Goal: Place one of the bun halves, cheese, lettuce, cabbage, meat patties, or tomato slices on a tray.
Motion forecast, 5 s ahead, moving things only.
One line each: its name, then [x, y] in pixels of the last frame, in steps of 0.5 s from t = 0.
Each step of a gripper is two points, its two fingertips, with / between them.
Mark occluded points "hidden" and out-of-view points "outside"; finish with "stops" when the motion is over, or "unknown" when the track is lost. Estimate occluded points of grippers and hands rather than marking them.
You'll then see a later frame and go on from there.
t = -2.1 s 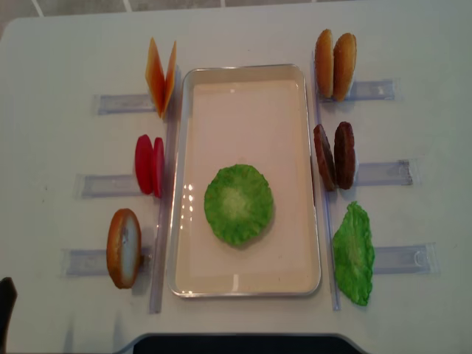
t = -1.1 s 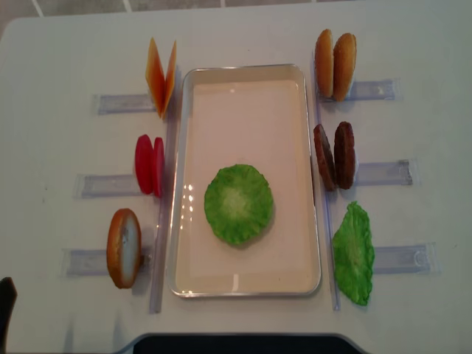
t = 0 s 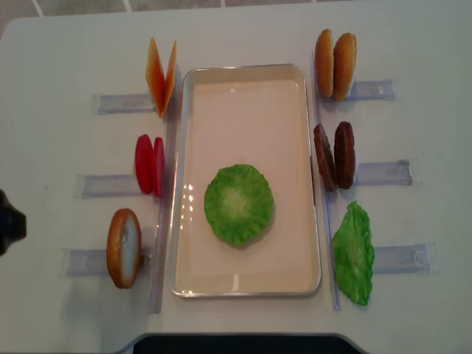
black robot gripper: [0, 252]/[24, 235] [0, 159]/[51, 142] [30, 137]/[79, 124] [54, 136]/[100, 124] [89, 135]/[136, 126] [124, 135]/[173, 128] [128, 134]/[178, 128] [132, 140]/[181, 135] [137, 149]/[184, 146] [140, 157]/[186, 157] [143, 164]/[188, 165]

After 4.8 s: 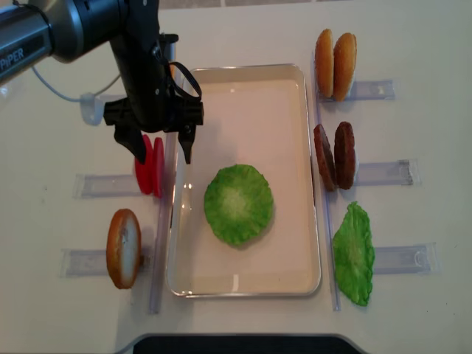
red tomato slice: [158, 167] [158, 167] [159, 167] [166, 158] [174, 148] [192, 160] [214, 178] [231, 193] [239, 200] stops
black robot gripper: [142, 163]/[188, 164] [144, 167]/[188, 169] [153, 167]/[171, 168] [161, 158]/[173, 158] [168, 150]/[176, 147] [185, 162]/[191, 159] [205, 180]/[210, 177] [220, 194]/[225, 191] [227, 199]/[232, 197] stops

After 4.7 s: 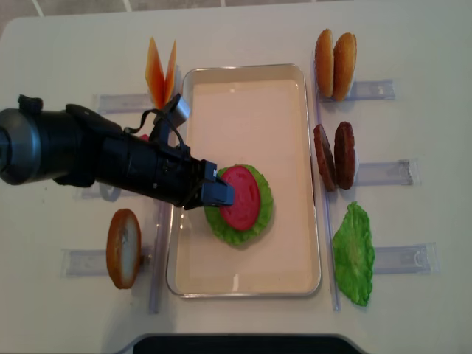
black robot gripper: [229, 197]/[234, 195] [229, 199]/[236, 197] [229, 202]/[239, 199] [221, 197]/[236, 193] [180, 164]/[210, 157] [88, 137]/[131, 139] [26, 144]/[75, 144] [9, 254]/[62, 252] [3, 307]/[51, 294] [0, 285]/[26, 274] [0, 290]/[6, 279]

